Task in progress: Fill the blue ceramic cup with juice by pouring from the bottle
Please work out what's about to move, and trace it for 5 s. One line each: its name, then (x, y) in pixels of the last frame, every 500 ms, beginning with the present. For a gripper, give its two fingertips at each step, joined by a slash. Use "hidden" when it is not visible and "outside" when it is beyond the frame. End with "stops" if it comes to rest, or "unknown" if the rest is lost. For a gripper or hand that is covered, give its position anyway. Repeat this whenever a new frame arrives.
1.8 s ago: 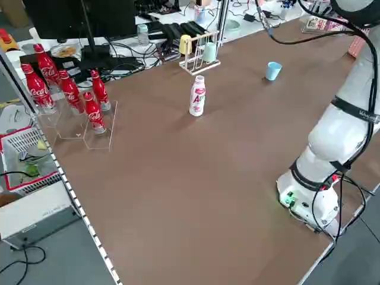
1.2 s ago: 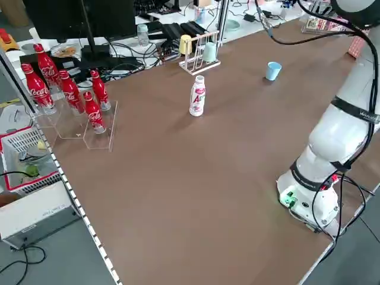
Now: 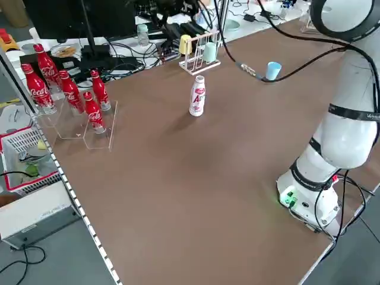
white and pink juice bottle: (198, 96) (198, 96) (198, 96) (198, 96) (198, 96) (198, 96) (198, 96) (199, 95) (199, 95) (207, 81) (216, 71)
left gripper: (194, 19)/(161, 25) (183, 52)/(163, 46) (180, 77)/(167, 62) (187, 88)/(174, 73) (193, 99)/(181, 84) (201, 102)/(190, 88) (203, 101)/(194, 89) (203, 100)/(195, 90) (204, 99)/(197, 91) (212, 84)/(204, 76) (220, 73)/(212, 66)
right gripper: outside outside outside outside (284, 37)/(300, 44) (282, 42)/(297, 50) (281, 47)/(296, 54) (280, 51)/(295, 59) (279, 55)/(294, 63) (276, 61)/(290, 70) (273, 64)/(286, 74)

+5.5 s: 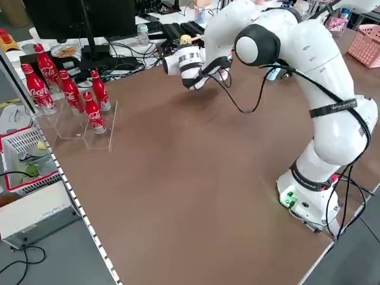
white and pink juice bottle: (224, 62) (228, 56) (235, 54) (243, 56) (249, 57) (254, 59) (258, 60) (260, 60) (262, 60) stops
left gripper: (228, 64)/(220, 57) (233, 58)/(225, 51) (239, 56)/(231, 50) (248, 58)/(239, 51) (254, 59)/(245, 52) (259, 60)/(251, 54) (263, 61)/(255, 54) (265, 61)/(257, 54) (267, 62)/(259, 55) stops

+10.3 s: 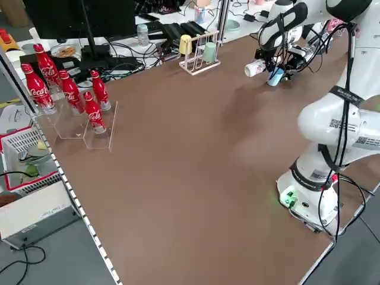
white and pink juice bottle: (263, 65) (262, 65) (261, 65) (260, 65) (260, 66) (260, 66) (261, 66) (261, 66) (261, 65) (261, 64) (254, 59)
left gripper: (270, 69)/(262, 59) (269, 68)/(262, 58) (268, 69)/(261, 58) (267, 69)/(260, 59) (267, 70)/(260, 59) (267, 70)/(260, 59) (267, 71)/(261, 60) (267, 69)/(260, 59) (267, 68)/(260, 59) (267, 66)/(259, 58) (261, 60)/(252, 52)

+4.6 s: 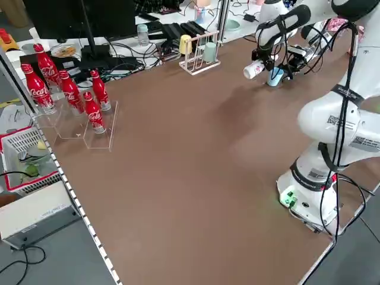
white and pink juice bottle: (261, 64) (253, 57) (245, 52) (239, 53) (231, 60) (223, 69) (217, 81) (211, 92) (207, 97) (204, 98) (202, 99)
left gripper: (267, 66)/(259, 58) (259, 59)/(251, 51) (252, 53)/(243, 45) (245, 53)/(236, 46) (236, 62)/(227, 54) (228, 71)/(220, 64) (221, 83)/(213, 76) (215, 95)/(207, 87) (211, 101)/(203, 92) (210, 102)/(200, 92) (208, 103)/(197, 91)
right gripper: (272, 71)/(281, 81) (273, 69)/(283, 79) (274, 65)/(285, 76) (276, 59)/(289, 65) outside outside outside outside outside outside outside

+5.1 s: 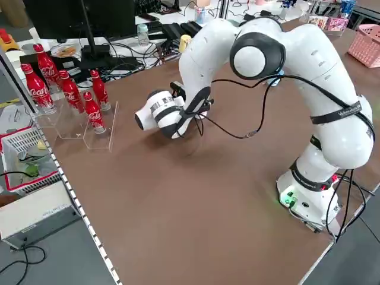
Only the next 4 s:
left gripper: (207, 103)/(197, 91) (205, 104)/(194, 90) (204, 105)/(192, 88) (197, 93)/(184, 77) (187, 74)/(173, 58) (199, 51)/(181, 43) (217, 28)/(194, 28) outside outside

